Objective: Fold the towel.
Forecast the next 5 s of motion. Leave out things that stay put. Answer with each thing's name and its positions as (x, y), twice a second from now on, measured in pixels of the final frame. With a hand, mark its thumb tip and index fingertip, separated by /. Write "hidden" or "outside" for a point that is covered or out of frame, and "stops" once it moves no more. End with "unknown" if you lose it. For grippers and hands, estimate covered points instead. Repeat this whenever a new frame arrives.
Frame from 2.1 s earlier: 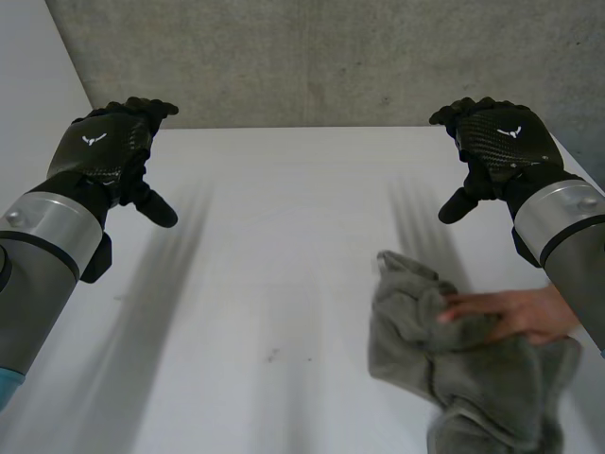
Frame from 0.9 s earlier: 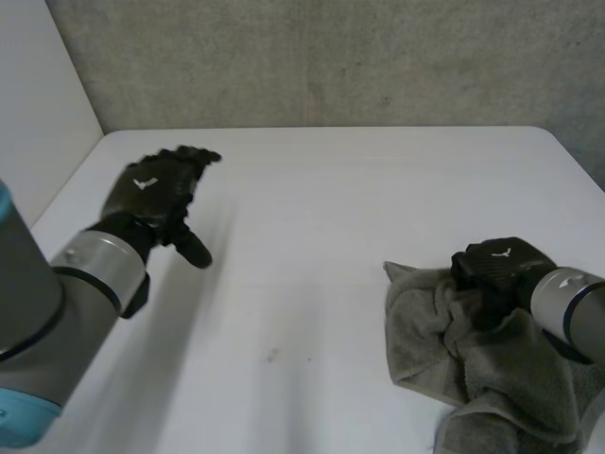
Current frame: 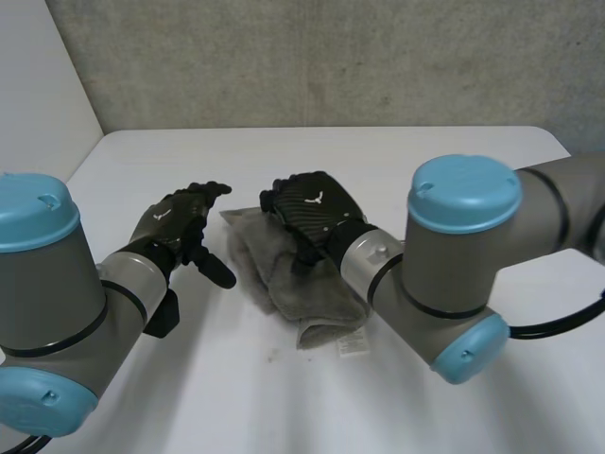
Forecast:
gray towel: (299, 275) (297, 274) (296, 258) (265, 228) (256, 231) (281, 261) (306, 291) (308, 291) (302, 279) (302, 285) (301, 290)
left robot hand: (231, 283)/(229, 189) (217, 272)/(232, 190) (215, 244)/(233, 187) (209, 211)/(224, 167) (206, 226)/(224, 181) (211, 264)/(231, 222) (215, 302)/(238, 262) (221, 311)/(243, 275) (226, 314)/(242, 284) (199, 296)/(232, 233) (185, 281)/(226, 214)
right robot hand: (300, 268)/(266, 207) (338, 273)/(315, 205) (334, 242)/(318, 200) (352, 196)/(328, 152) (376, 206)/(344, 153) (390, 245)/(356, 199) (403, 284)/(368, 246) (405, 308)/(370, 274) (396, 317)/(370, 290) (413, 331)/(383, 281) (425, 343)/(393, 278)

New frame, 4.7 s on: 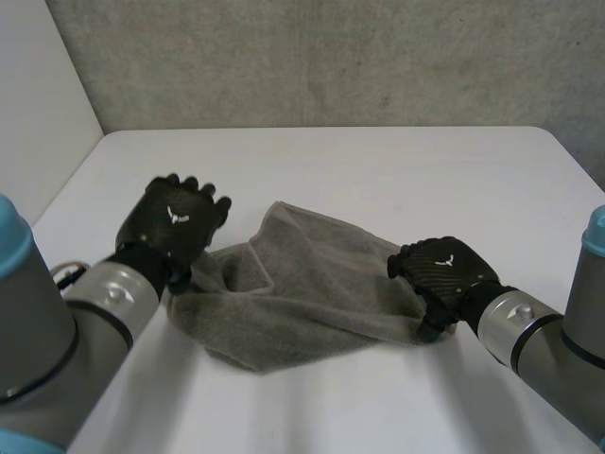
gray towel: (302, 290) (300, 290) (300, 290) (300, 290) (291, 288) (276, 283) (268, 275) (333, 216) (325, 192) (324, 204) (325, 225)
left robot hand: (182, 286)/(226, 202) (187, 278)/(227, 223) (182, 283)/(218, 232) (182, 281)/(210, 241) (174, 227)/(192, 204) (152, 183)/(167, 167) (146, 176)/(162, 158) (128, 147)/(142, 128) (147, 102)/(159, 84) (148, 140)/(158, 123) (143, 200)/(151, 181)
right robot hand: (423, 338)/(391, 273) (426, 347)/(394, 282) (424, 351)/(391, 287) (423, 353)/(390, 288) (442, 339)/(406, 269) (423, 350)/(389, 277) (428, 301)/(419, 274) (553, 134)/(540, 110) (492, 115)/(480, 88) (478, 176)/(464, 138) (474, 257)/(459, 207)

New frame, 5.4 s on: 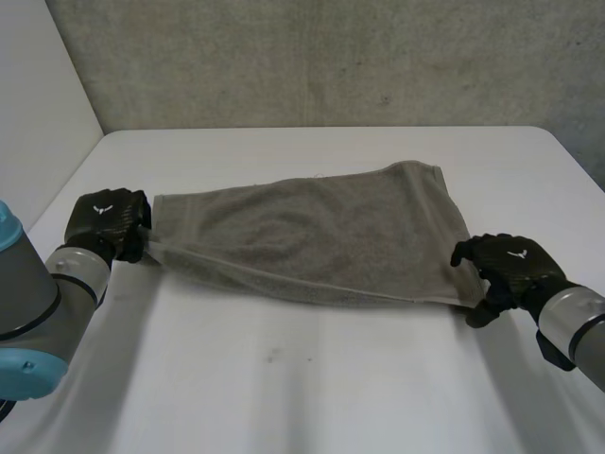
gray towel: (326, 242) (326, 242) (333, 229) (350, 298) (338, 280) (326, 263) (331, 262) (336, 261) (346, 263) (356, 265) (356, 265)
left robot hand: (140, 248)/(147, 228) (140, 248)/(147, 228) (142, 260)/(149, 240) (127, 342)/(143, 322) (147, 297)/(162, 253) (166, 251)/(181, 185) (162, 264)/(180, 188) (158, 276)/(178, 191) (158, 279)/(177, 190) stops
right robot hand: (472, 322)/(455, 262) (467, 314)/(461, 270) (521, 246)/(517, 230) (579, 344)/(541, 303) (527, 289)/(497, 247) (475, 235)/(454, 191) (496, 262)/(474, 212) (518, 290)/(493, 233) outside outside (566, 280)/(552, 245)

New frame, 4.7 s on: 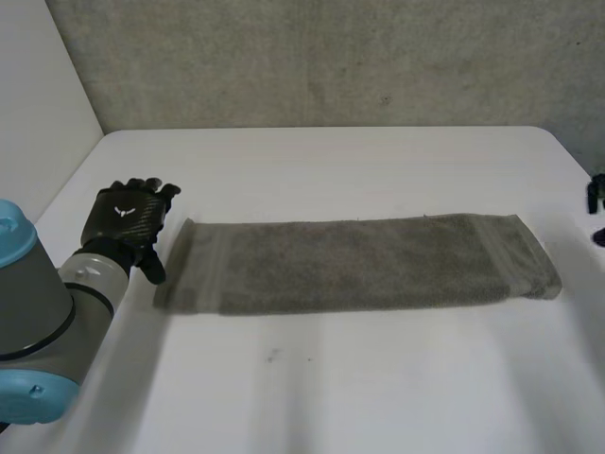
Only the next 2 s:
right robot hand: (596, 238)/(593, 209) (546, 307)/(525, 270) (603, 278)/(602, 242) (566, 281)/(556, 248) (547, 292)/(531, 260)

